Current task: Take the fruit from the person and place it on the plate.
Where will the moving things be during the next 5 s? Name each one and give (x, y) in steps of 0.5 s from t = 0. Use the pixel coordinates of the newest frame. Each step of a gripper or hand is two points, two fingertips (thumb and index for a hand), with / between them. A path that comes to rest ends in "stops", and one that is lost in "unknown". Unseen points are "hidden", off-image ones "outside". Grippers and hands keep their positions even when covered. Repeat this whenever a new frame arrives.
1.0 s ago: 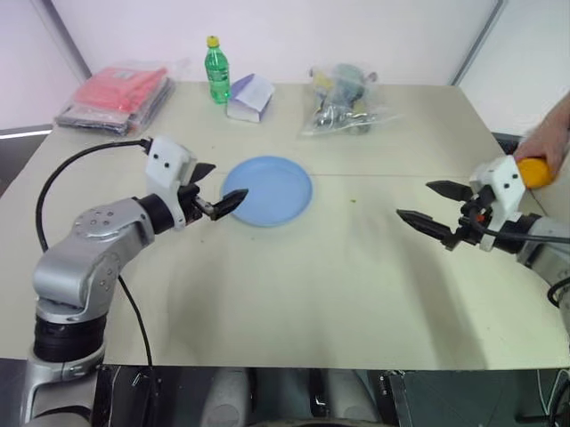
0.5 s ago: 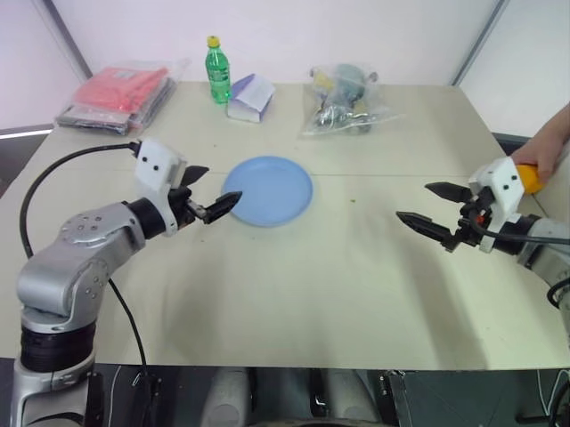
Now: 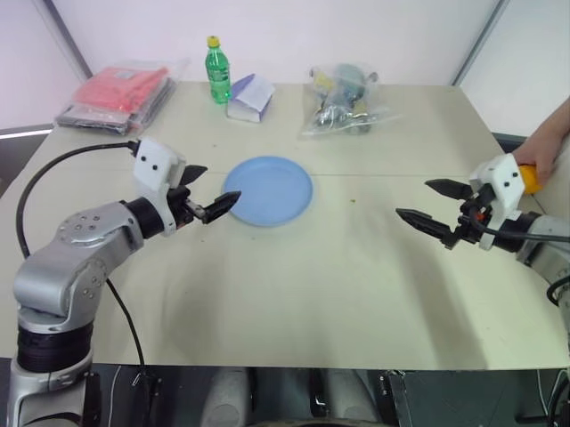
orange-yellow fruit: (523, 177) (513, 165) (404, 109) (346, 74) (345, 77) (340, 68) (337, 71) (338, 72) (319, 105) (286, 160) (272, 183)
left gripper: (208, 167)/(241, 191) (209, 168)/(242, 193) (212, 152)/(247, 180) (216, 132)/(254, 165) (222, 122)/(259, 157) (224, 123)/(262, 157) (226, 120)/(264, 157) (226, 119)/(264, 157) (210, 142)/(248, 174) (183, 180)/(222, 204) (173, 195)/(211, 216)
right gripper: (395, 209)/(425, 182) (395, 210)/(423, 183) (385, 169)/(418, 151) (372, 118)/(412, 110) (343, 97)/(384, 91) (329, 73)/(367, 77) (321, 68)/(361, 74) (319, 71)/(354, 74) (302, 107)/(330, 106) (273, 165)/(293, 155) (261, 190)/(278, 178)
human hand: (541, 184)/(505, 166) (526, 171)/(484, 162) (418, 105)/(385, 102) (360, 70)/(320, 71) (359, 73)/(318, 74) (354, 64)/(314, 68) (351, 68)/(309, 70) (352, 69)/(310, 71) (396, 103)/(352, 93) (468, 158)/(423, 128) (497, 180)/(451, 141)

